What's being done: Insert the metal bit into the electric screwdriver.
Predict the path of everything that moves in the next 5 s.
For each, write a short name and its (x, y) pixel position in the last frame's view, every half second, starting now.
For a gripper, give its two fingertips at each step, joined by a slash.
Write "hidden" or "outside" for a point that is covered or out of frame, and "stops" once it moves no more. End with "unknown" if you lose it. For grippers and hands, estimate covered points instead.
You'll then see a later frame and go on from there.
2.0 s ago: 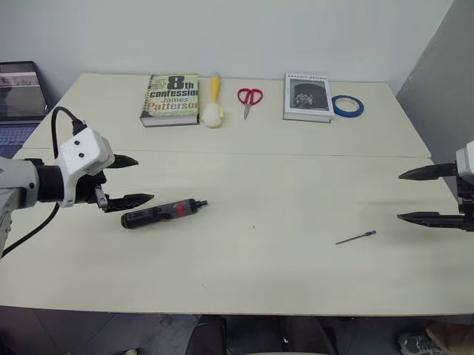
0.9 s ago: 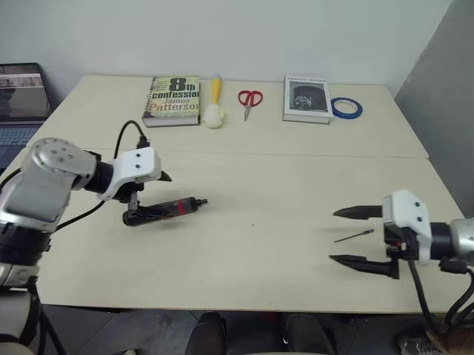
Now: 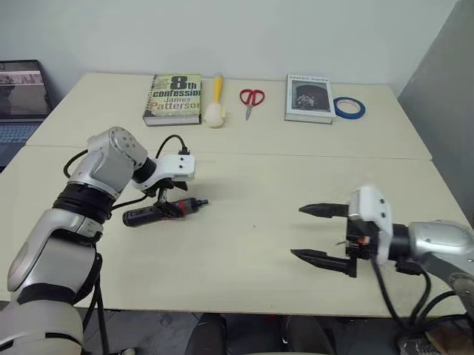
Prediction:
black electric screwdriver: (163, 213) (163, 213) (163, 213) (163, 213) (164, 211) (164, 209) (177, 198) (194, 182) (207, 170) (212, 174) (236, 184)
left gripper: (188, 190)/(184, 216) (194, 194)/(190, 220) (195, 195)/(190, 220) (194, 197)/(191, 219) (195, 200)/(192, 217) (195, 199)/(193, 214) (201, 182)/(201, 196) (206, 161)/(212, 171) (210, 145)/(218, 152) (214, 149)/(222, 156) (241, 159)/(249, 168)
right gripper: (298, 210)/(290, 251) (320, 201)/(315, 246) (321, 195)/(315, 240) (319, 197)/(314, 241) (317, 196)/(312, 242) (318, 197)/(312, 242) (321, 194)/(316, 239) (326, 188)/(321, 234) (330, 185)/(324, 229) (336, 183)/(332, 226) (350, 184)/(349, 225)

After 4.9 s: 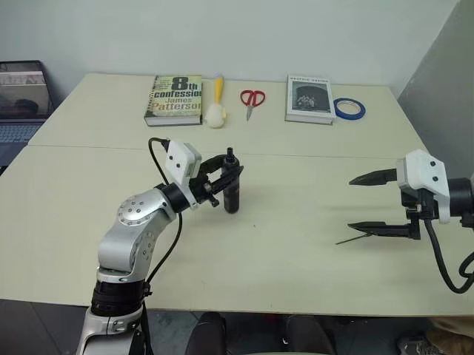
black electric screwdriver: (231, 183) (253, 190) (257, 193) (261, 196) (263, 197) (264, 198) (264, 198) (264, 198) (262, 196) (257, 187) (256, 184)
thin metal bit: (356, 237) (356, 237) (356, 237) (356, 237) (356, 237) (356, 237) (356, 237) (355, 236) (349, 221) (321, 165) (306, 142)
left gripper: (236, 157)/(244, 166) (261, 166)/(268, 177) (266, 169)/(273, 180) (271, 172)/(278, 184) (274, 173)/(281, 187) (275, 174)/(281, 188) (275, 175)/(281, 188) (275, 174)/(281, 188) (273, 172)/(280, 185) (267, 163)/(274, 174) (266, 160)/(273, 171)
right gripper: (349, 183)/(347, 225) (356, 187)/(355, 228) (355, 200)/(360, 238) (353, 214)/(365, 248) (350, 212)/(362, 244) (349, 215)/(361, 246) (349, 222)/(360, 245) (352, 228)/(357, 239) (349, 218)/(350, 222) (320, 168)/(321, 171) (304, 147)/(304, 150)

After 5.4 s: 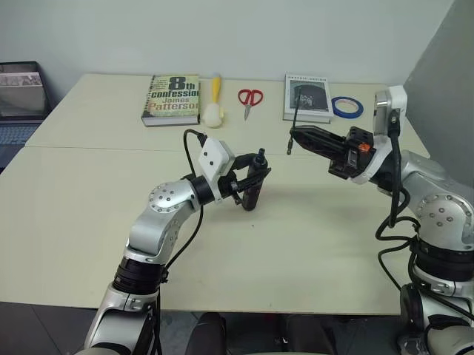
black electric screwdriver: (255, 181) (268, 186) (275, 197) (274, 197) (271, 196) stops
thin metal bit: (294, 124) (298, 116) (291, 119) (287, 124) (283, 132) (282, 136) (281, 137) (280, 138) (280, 139) (280, 142) (281, 146)
left gripper: (264, 158)/(272, 169) (278, 162)/(285, 175) (288, 173)/(294, 188) (286, 175)/(291, 189) (282, 173)/(288, 187) stops
right gripper: (290, 129)/(290, 133) (293, 124)/(293, 127) (287, 127)/(287, 131) (283, 131)/(283, 135) (280, 138)/(279, 142) (279, 141)/(279, 145) (278, 142)/(278, 145) (278, 143)/(277, 147) (277, 144)/(277, 148) (277, 146)/(277, 150) (278, 150)/(277, 156)

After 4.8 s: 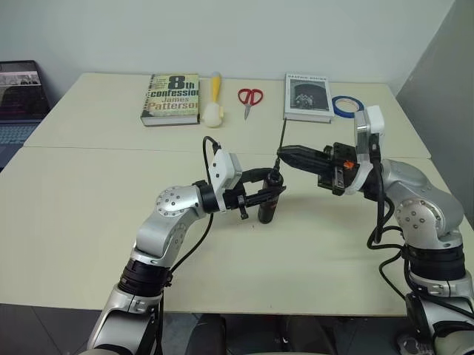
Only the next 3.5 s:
black electric screwdriver: (270, 195) (270, 195) (272, 195) (245, 164) (223, 173) (231, 180) stops
thin metal bit: (281, 145) (281, 147) (283, 146) (279, 133) (273, 180) (279, 197) stops
left gripper: (281, 173)/(287, 187) (281, 173)/(287, 187) (282, 172)/(287, 187) (262, 149)/(264, 164) (244, 171)/(242, 186) (252, 180)/(246, 196) (234, 170)/(228, 195) (165, 183)/(181, 210)
right gripper: (278, 149)/(277, 153) (279, 152)/(277, 160) (287, 146)/(281, 177) (311, 160)/(303, 195) (330, 175)/(320, 213) (340, 185)/(331, 222) (347, 178)/(336, 215) (354, 180)/(342, 216)

